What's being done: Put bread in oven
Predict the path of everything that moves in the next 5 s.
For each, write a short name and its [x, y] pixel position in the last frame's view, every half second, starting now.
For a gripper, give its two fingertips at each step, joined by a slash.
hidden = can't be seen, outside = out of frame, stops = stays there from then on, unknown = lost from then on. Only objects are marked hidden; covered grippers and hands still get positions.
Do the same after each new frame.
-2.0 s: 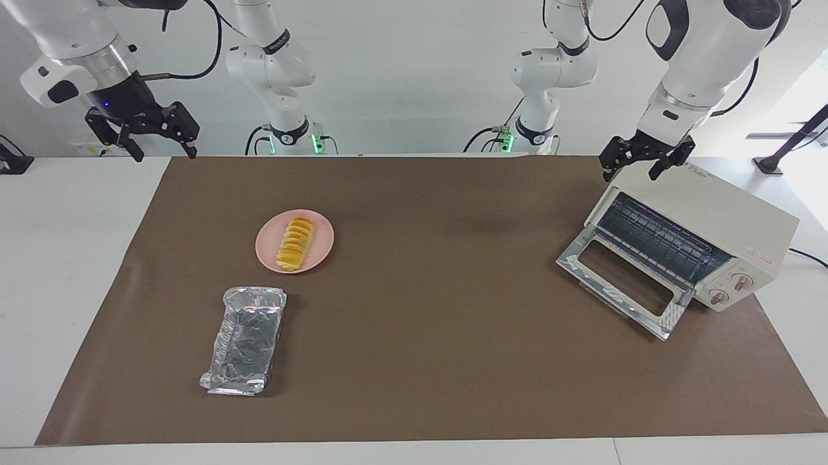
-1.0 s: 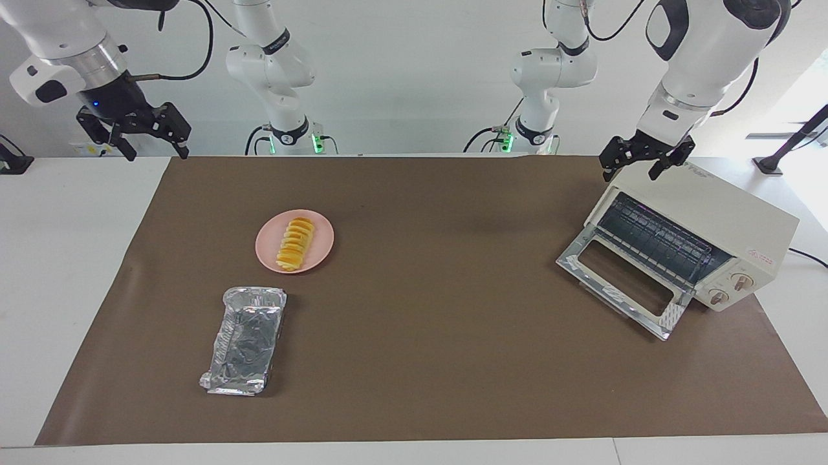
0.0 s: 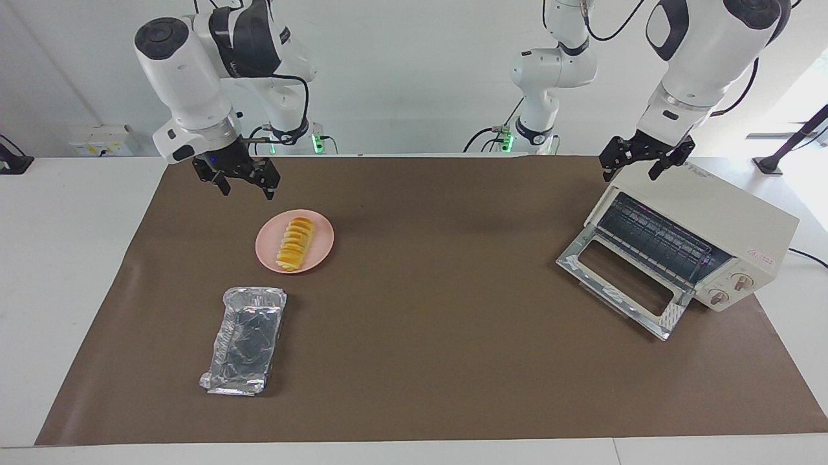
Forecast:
yellow ridged bread: [295, 243] [295, 243] [295, 243] [295, 243] [295, 243] [295, 243] [296, 244] [253, 249] [235, 290] [237, 334] [243, 349]
robot's right gripper: [228, 192]/[268, 196] [255, 230]/[293, 235] [273, 248]/[309, 251] [276, 245]/[311, 246] [276, 246]/[311, 246] [280, 252]/[311, 252] [291, 254]/[301, 254] [252, 252]/[259, 252] [222, 295]/[229, 295] [229, 350]/[235, 349] [236, 358]/[243, 358]

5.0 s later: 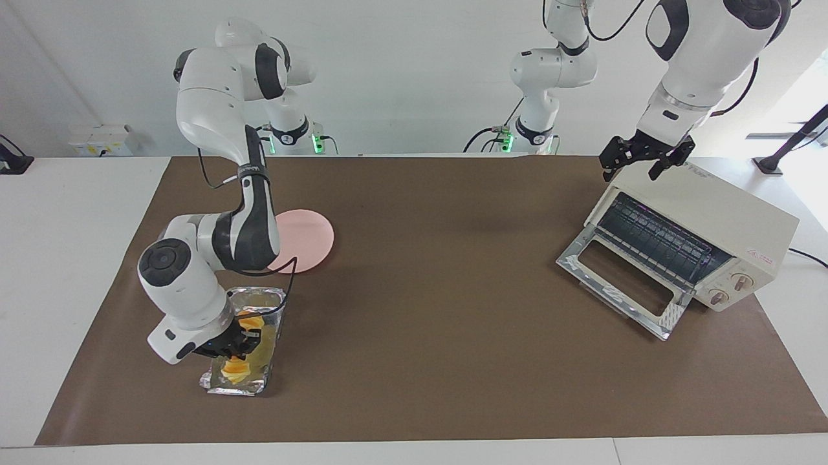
yellow ridged bread: [243, 349] [243, 350] [243, 350] [243, 350] [244, 350] [246, 348] [272, 308] [377, 271] [447, 265] [457, 272] [455, 270]
foil tray: [245, 341] [245, 341] [245, 341] [245, 341] [245, 341] [246, 339] [275, 298] [383, 259] [455, 256] [464, 263] [461, 262]
robot's right gripper: [236, 359]/[242, 358] [222, 353]/[253, 349] [188, 342]/[233, 338] [185, 352]/[227, 348] [212, 344]/[224, 343] [221, 342]/[222, 342] [232, 307]/[232, 307] [353, 266]/[354, 266] [437, 258]/[437, 258] [435, 268]/[435, 268] [420, 260]/[445, 260]

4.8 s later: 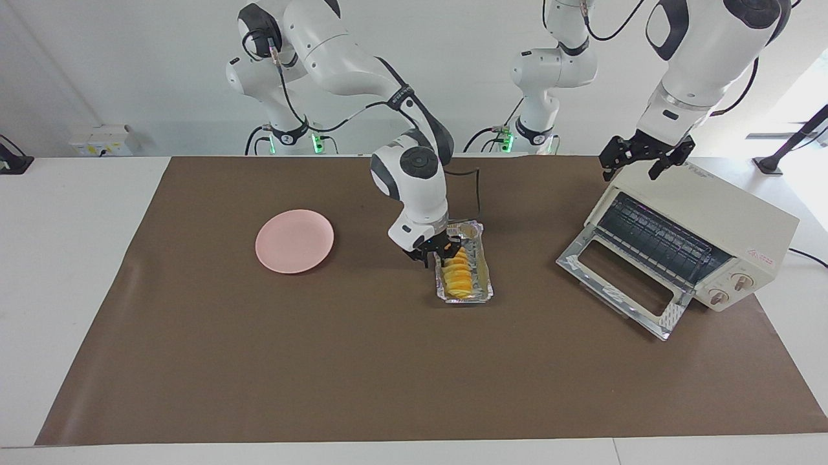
yellow ridged bread: [455, 270] [455, 270] [455, 270] [455, 270] [455, 270] [459, 269] [518, 274] [596, 276] [640, 267] [658, 254] [662, 247]
foil tray: [461, 262] [461, 262] [461, 262] [461, 262] [461, 262] [463, 261] [519, 264] [599, 267] [644, 258] [660, 246] [664, 241]
robot's left gripper: [609, 178]/[652, 176] [581, 182]/[623, 179] [453, 228]/[492, 225] [413, 257]/[446, 254] [425, 266]/[438, 265] [436, 267]/[437, 267] [480, 273]/[481, 273] [588, 288]/[589, 287] [622, 278]/[622, 277] [646, 262]/[647, 261] [647, 255]/[647, 255]
robot's right gripper: [427, 266]/[442, 265] [385, 254]/[423, 258] [280, 248]/[323, 249] [183, 224]/[232, 221] [162, 160]/[212, 155] [153, 159]/[203, 154] stops

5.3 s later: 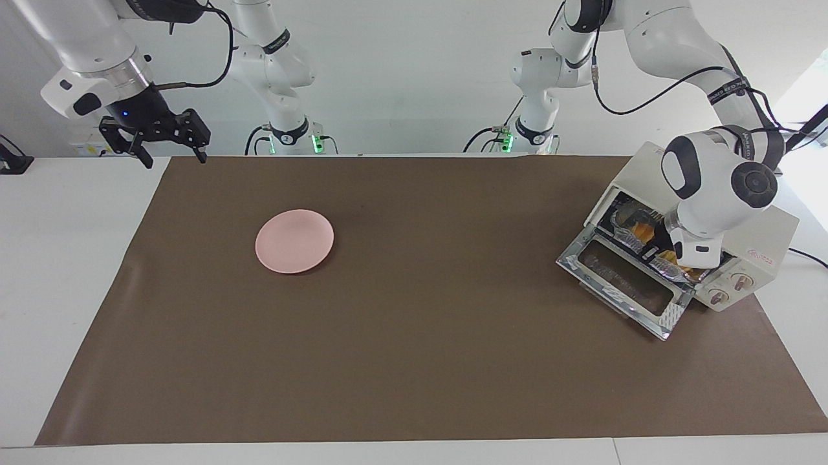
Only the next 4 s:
robot's left gripper: [646, 255]/[646, 254] [645, 261]/[657, 250] [648, 274]/[675, 252] [651, 281]/[681, 259] [651, 189]/[696, 181] [619, 161]/[663, 158] [631, 158]/[676, 156] [613, 166]/[657, 166] [615, 168]/[660, 168]

